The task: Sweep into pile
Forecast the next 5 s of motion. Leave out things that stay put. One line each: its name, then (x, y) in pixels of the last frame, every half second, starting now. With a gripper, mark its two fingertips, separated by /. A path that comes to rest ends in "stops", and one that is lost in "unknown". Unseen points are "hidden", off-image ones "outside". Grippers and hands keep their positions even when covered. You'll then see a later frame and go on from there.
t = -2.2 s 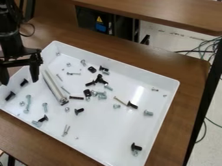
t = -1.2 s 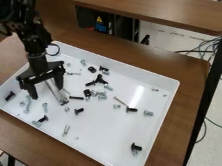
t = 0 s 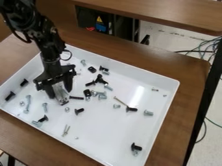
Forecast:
aluminium extrusion bar: (54, 86) (52, 80) (52, 71) (63, 71) (75, 76) (90, 85) (121, 107) (96, 96) (72, 78) (54, 66) (51, 72)
long black screw: (76, 98) (76, 98) (76, 98) (76, 98) (76, 98) (81, 103) (107, 128) (107, 136) (105, 134) stops
black oval nut: (87, 93) (87, 93) (87, 93) (87, 93) (87, 93) (92, 98) (118, 124) (121, 132) stops
black oval nut: (92, 70) (92, 70) (92, 70) (94, 71) (97, 74) (107, 81) (141, 104) (143, 109) stops
black bolt: (131, 109) (132, 106) (132, 106) (132, 107) (132, 107) (134, 109) (144, 122) (146, 132) (147, 134) stops
black bolt: (79, 111) (79, 112) (80, 112) (80, 112) (80, 112) (85, 116) (111, 133) (101, 149) (95, 140) (93, 134) (93, 135)
black bolt: (104, 69) (104, 69) (104, 69) (104, 69) (106, 70) (106, 71) hidden (122, 82) (118, 79) (114, 74) (113, 73)
black bolt: (91, 84) (91, 84) (91, 84) (91, 84) (91, 84) (97, 89) (131, 113) (134, 118) stops
black bolt: (103, 82) (103, 82) (103, 82) (104, 82) (104, 83) (111, 88) (144, 110) (147, 115) stops
black bolt: (99, 78) (99, 78) (99, 78) (99, 79) (100, 79) (107, 86) (138, 114) (141, 120) stops
black bolt: (24, 82) (24, 82) (24, 82) (24, 82) (24, 82) (24, 82) (24, 82) (24, 82) (24, 82) (24, 82) (20, 87)
long brass screw: (120, 101) (120, 101) (120, 101) (120, 101) (120, 101) (123, 105) (135, 126) (137, 132) stops
silver hex bolt: (148, 113) (148, 113) (148, 113) (148, 113) (148, 113) (148, 113) (149, 114) (153, 119) stops
silver hex bolt: (83, 63) (83, 63) (83, 63) hidden hidden hidden (103, 77) (103, 75) (108, 82) (109, 86) (107, 83)
silver bolt: (106, 72) (106, 72) (106, 72) (106, 73) (107, 73) (107, 74) hidden (131, 79) stops
silver bolt: (108, 87) (108, 87) (108, 87) (108, 87) (108, 87) (114, 93) (146, 119) (149, 124) stops
silver hex bolt: (102, 97) (102, 97) (102, 97) (102, 97) (102, 97) (107, 102) (133, 124) (134, 132) stops
silver bolt: (100, 93) (100, 93) (100, 93) (100, 93) (100, 93) (105, 99) (129, 125) (129, 132) stops
short silver bolt: (117, 106) (117, 106) (117, 106) (117, 106) (117, 106) (119, 108) (128, 119) (127, 124) stops
silver hex nut: (88, 99) (88, 99) (88, 99) (88, 99) (88, 99) (92, 104) (112, 129) (115, 138) stops
black robot gripper: (52, 98)/(69, 92) (50, 92)/(63, 88) (47, 82)/(60, 79) (55, 78)/(66, 80) (63, 80)/(74, 85) (77, 87)/(86, 95) (108, 110)/(119, 119) (84, 99)/(95, 107) (61, 80)/(69, 88) (43, 67)/(49, 76) (40, 73)/(46, 81)

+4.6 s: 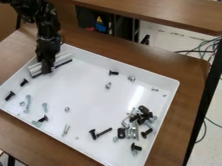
aluminium extrusion bar: (50, 64) (51, 73) (52, 82) (53, 91) (89, 113) (102, 120) (94, 115) (92, 101) (91, 86) (99, 90) (113, 108)
long black screw: (104, 132) (104, 132) (104, 133) (104, 133) (105, 136) (115, 144) (132, 153) (132, 153) (132, 153) (131, 155) (129, 159)
black oval nut: (121, 133) (121, 133) (121, 133) (121, 133) (121, 134) (125, 136) (132, 139) (132, 139) (132, 139) (129, 143) (125, 148)
black oval nut: (144, 110) (144, 110) (144, 110) (144, 110) (144, 110) (144, 110) (144, 110) (144, 110) (144, 110) (144, 113) (146, 118)
black bolt: (147, 134) (147, 134) (147, 134) (147, 134) (147, 134) (148, 133) (149, 132) (149, 132) (149, 132) (148, 136) (145, 141)
black bolt: (93, 134) (93, 135) (93, 135) (93, 135) (98, 142) (111, 151) (129, 163) (129, 163) (129, 163) (130, 163) (131, 164)
black bolt: (113, 73) (113, 73) (113, 73) (113, 73) hidden hidden (113, 73) (113, 73) (113, 73) (123, 84) (140, 101)
black bolt: (135, 119) (135, 119) (135, 119) (135, 119) (135, 119) (136, 120) (137, 122) (138, 121) (138, 121) (138, 124) (137, 129)
black bolt: (147, 115) (147, 115) (147, 115) (147, 115) (147, 115) (148, 115) (148, 114) (148, 114) (148, 114) (149, 118) (149, 124)
black bolt: (142, 121) (142, 121) (142, 121) (142, 121) (142, 121) (143, 121) (144, 121) (144, 121) (144, 121) (144, 124) (144, 128)
black bolt: (24, 82) (19, 88) (13, 94) (8, 100) stops
black bolt: (10, 96) (9, 99) (8, 103) (7, 106) stops
long brass screw: (137, 132) (137, 132) (137, 132) (137, 132) (137, 132) (138, 133) (140, 136) (140, 136) (140, 136) (138, 139) (136, 143)
silver hex bolt: (153, 119) (153, 119) (153, 119) (153, 119) (153, 119) (153, 119) (154, 120) (154, 120) (154, 120) (154, 122) (153, 125)
silver hex bolt: (108, 86) (107, 82) (106, 78) (105, 75) hidden hidden (111, 86) (109, 85) (107, 84) hidden hidden
silver bolt: (149, 124) (149, 124) (149, 124) (149, 124) (149, 124) (150, 124) (151, 124) (151, 124) (151, 124) (150, 128) (150, 134)
silver hex bolt: (134, 133) (134, 133) (134, 133) (134, 133) (134, 133) (137, 135) (142, 138) (142, 138) (142, 138) (141, 139) (139, 140)
silver bolt: (129, 133) (129, 133) (129, 133) (129, 133) (129, 133) (131, 133) (135, 132) (135, 132) (135, 132) (133, 136) (130, 143)
short silver bolt: (126, 125) (126, 125) (126, 125) (126, 125) (126, 125) (131, 126) (141, 129) (141, 129) (141, 129) (139, 129) (136, 130)
silver hex nut: (116, 139) (116, 139) (116, 139) (116, 139) (116, 139) (123, 142) (135, 148) (135, 148) (135, 148) (134, 150) (131, 154)
silver hex nut: (67, 110) (67, 110) (67, 110) (67, 110) (96, 131) (116, 146) (128, 154) (128, 154) (128, 154) (127, 155) (125, 157)
silver hex bolt: (45, 107) (45, 108) (46, 109) (47, 110) (89, 127) (116, 145) (125, 160) (125, 160) (125, 160) (123, 161) (121, 162)
silver hex bolt: (27, 109) (28, 110) (29, 112) (31, 114) stops
small brass screw: (67, 130) (67, 130) (67, 130) (67, 130) (71, 134) (74, 136) (76, 136) stops
black robot gripper: (40, 65)/(45, 74) (41, 75)/(47, 83) (41, 84)/(48, 93) (41, 94)/(49, 102) (76, 116)/(86, 125) (90, 125)/(103, 132) (84, 124)/(99, 126) (83, 108)/(96, 111) (81, 92)/(93, 96) (88, 95)/(100, 101) (101, 111)/(112, 120)

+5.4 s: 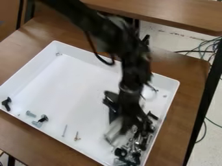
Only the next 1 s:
aluminium extrusion bar: (125, 122) (104, 106) (83, 90)
black robot gripper: (111, 124)/(122, 134) (93, 111)/(105, 117) (74, 98)/(87, 101)

